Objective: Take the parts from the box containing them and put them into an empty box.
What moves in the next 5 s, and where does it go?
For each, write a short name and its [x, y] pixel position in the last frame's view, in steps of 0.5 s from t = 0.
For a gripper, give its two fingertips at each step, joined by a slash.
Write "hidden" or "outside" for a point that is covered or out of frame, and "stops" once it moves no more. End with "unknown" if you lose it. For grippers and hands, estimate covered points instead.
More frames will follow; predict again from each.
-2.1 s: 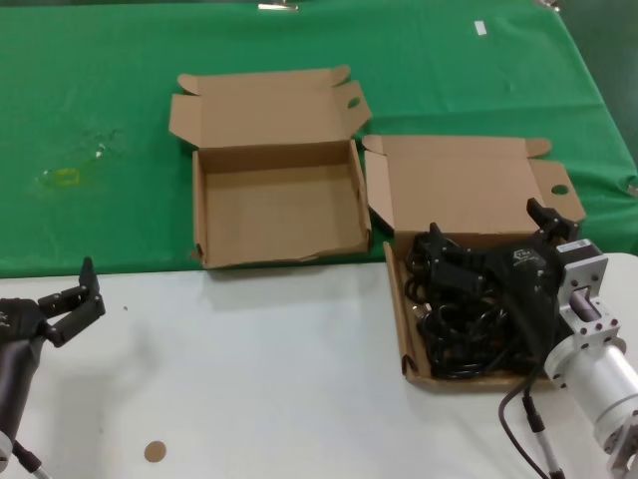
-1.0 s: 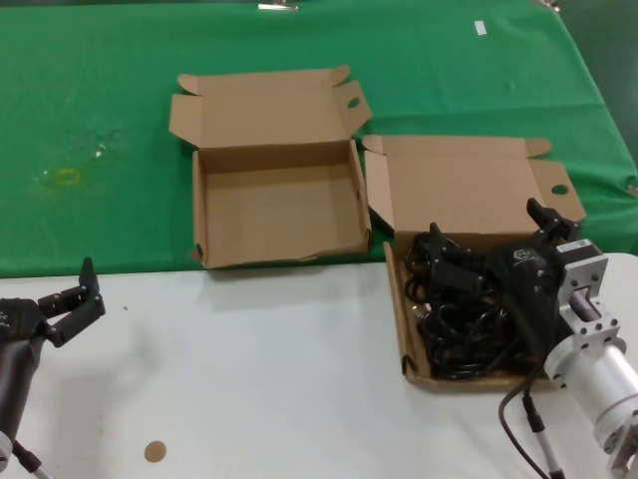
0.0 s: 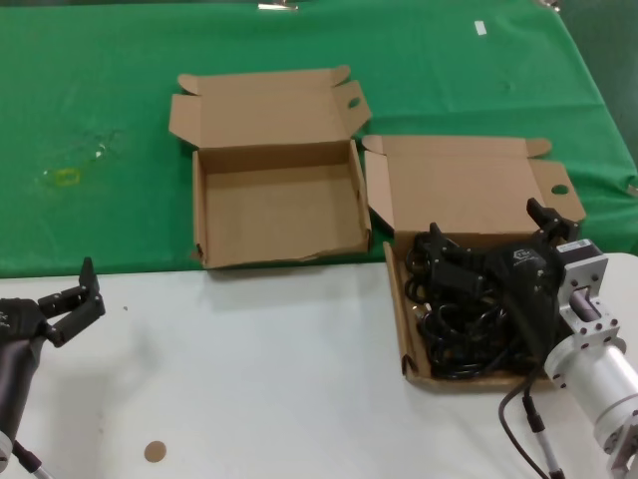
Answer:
robot's left gripper: outside/[90, 260] outside/[86, 257] outside/[75, 252] [17, 251]/[58, 248] [32, 248]/[44, 247] stops
robot's right gripper: [438, 230]/[531, 207] [438, 230]/[531, 207] [438, 230]/[531, 207] [438, 230]/[531, 207] [431, 219]/[522, 180] [427, 235]/[482, 146] [473, 296]/[470, 192] [538, 353]/[499, 255] [524, 340]/[488, 257] [511, 339]/[483, 279] [498, 321]/[487, 295]

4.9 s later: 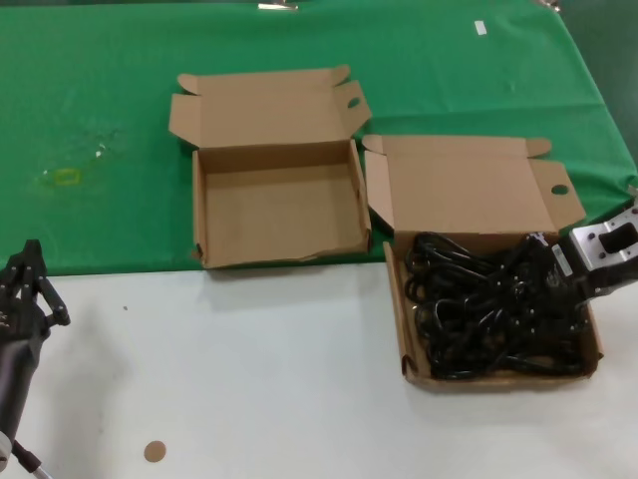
bundled black power cord: [482, 314] [485, 300] [466, 236] [359, 166] [283, 170] [281, 180] [271, 228] stops
robot's left gripper: [35, 248]/[42, 247] [35, 248]/[42, 247] [35, 248]/[42, 247] [35, 248]/[42, 247] [35, 248]/[42, 247] [35, 248]/[42, 247] [35, 248]/[42, 247] [35, 248]/[42, 247] [33, 248]/[43, 247] [18, 251]/[57, 248] outside/[74, 252]
robot's right gripper: [500, 327]/[486, 296] [498, 305]/[493, 292] [469, 240]/[466, 231] [356, 169]/[354, 159] [281, 172]/[279, 163] [278, 182]/[276, 173] [277, 181]/[274, 166] [279, 182]/[272, 147] [274, 199]/[265, 134] [250, 219]/[262, 130] [257, 220]/[300, 136]

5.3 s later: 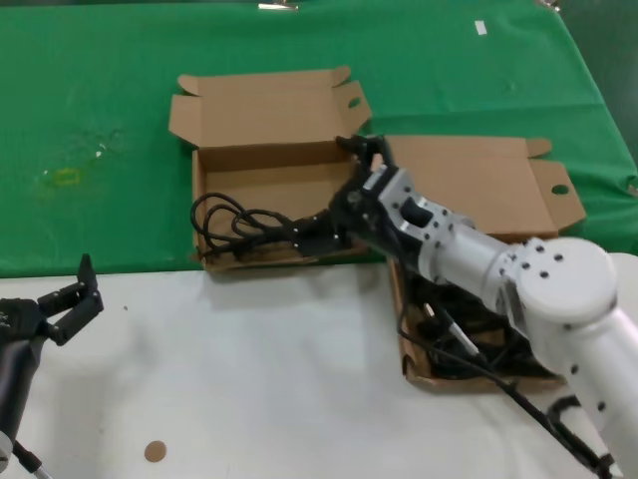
robot's right gripper: [281, 217]/[339, 143] [348, 217]/[427, 166] [434, 225]/[526, 198] [443, 226]/[537, 202] stops

